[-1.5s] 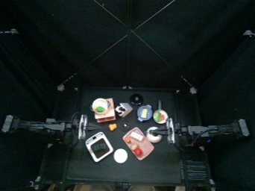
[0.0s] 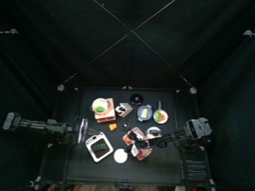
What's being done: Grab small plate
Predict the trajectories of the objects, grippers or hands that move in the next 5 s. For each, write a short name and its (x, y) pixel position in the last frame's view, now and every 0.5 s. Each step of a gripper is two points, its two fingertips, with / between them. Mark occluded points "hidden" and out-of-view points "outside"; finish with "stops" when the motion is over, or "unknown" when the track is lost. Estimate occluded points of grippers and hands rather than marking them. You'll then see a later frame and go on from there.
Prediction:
robot's left gripper: (98, 134)/(98, 134) (98, 134)/(98, 134) (98, 136)/(98, 136) (97, 140)/(97, 140) stops
robot's right gripper: (125, 151)/(126, 151) (125, 159)/(125, 159) (125, 165)/(125, 165) (125, 171)/(125, 171) (127, 172)/(127, 172) (126, 169)/(126, 169) (128, 164)/(128, 164) (130, 164)/(130, 164) (125, 162)/(130, 161) (125, 161)/(132, 160) (121, 160)/(128, 159)

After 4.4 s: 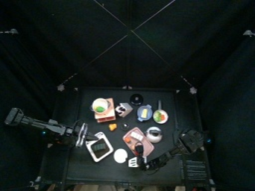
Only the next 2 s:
robot's right gripper: (125, 161)/(132, 159) (122, 160)/(128, 159) (120, 157)/(125, 156) (118, 154)/(123, 154) (121, 154)/(122, 153)

